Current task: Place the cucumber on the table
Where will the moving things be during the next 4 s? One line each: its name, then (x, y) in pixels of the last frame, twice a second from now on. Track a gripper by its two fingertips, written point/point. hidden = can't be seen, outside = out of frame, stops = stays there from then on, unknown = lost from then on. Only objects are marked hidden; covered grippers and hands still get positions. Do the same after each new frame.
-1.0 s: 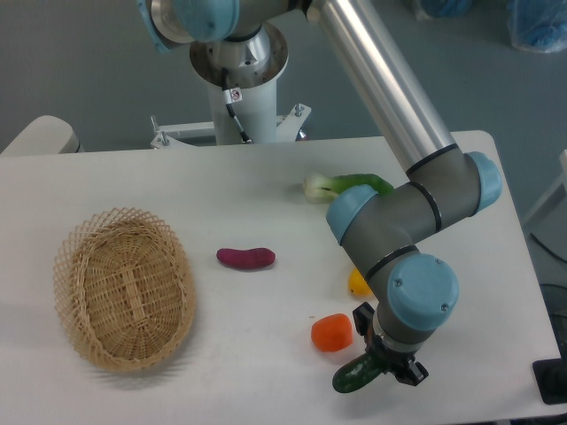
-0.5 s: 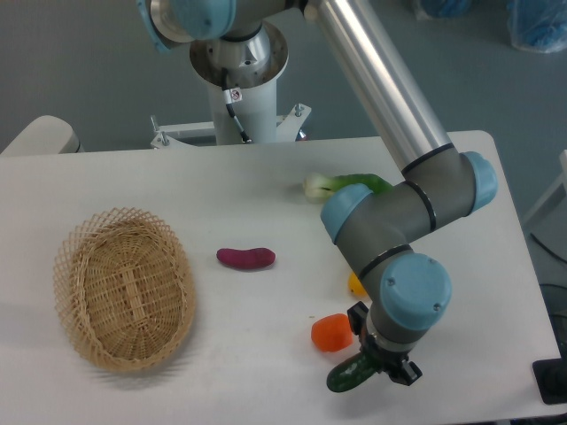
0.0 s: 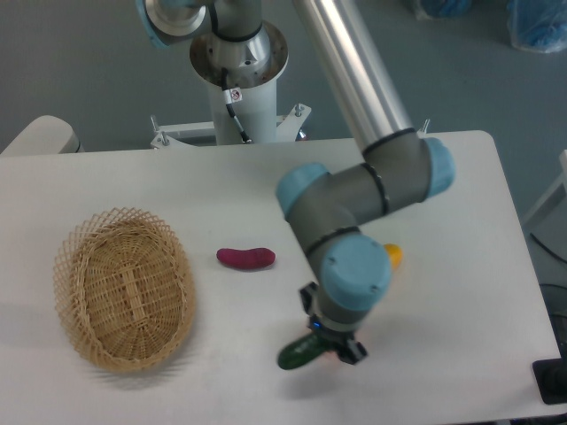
dark green cucumber: (316, 334) (254, 312) (246, 328) stops
gripper: (330, 337)/(328, 333) (266, 311)/(263, 307) (255, 329)/(250, 324) (272, 343)/(237, 310) (313, 344)/(277, 310) (376, 351)/(342, 311) (417, 360)/(383, 317) (417, 369)/(385, 323) unknown

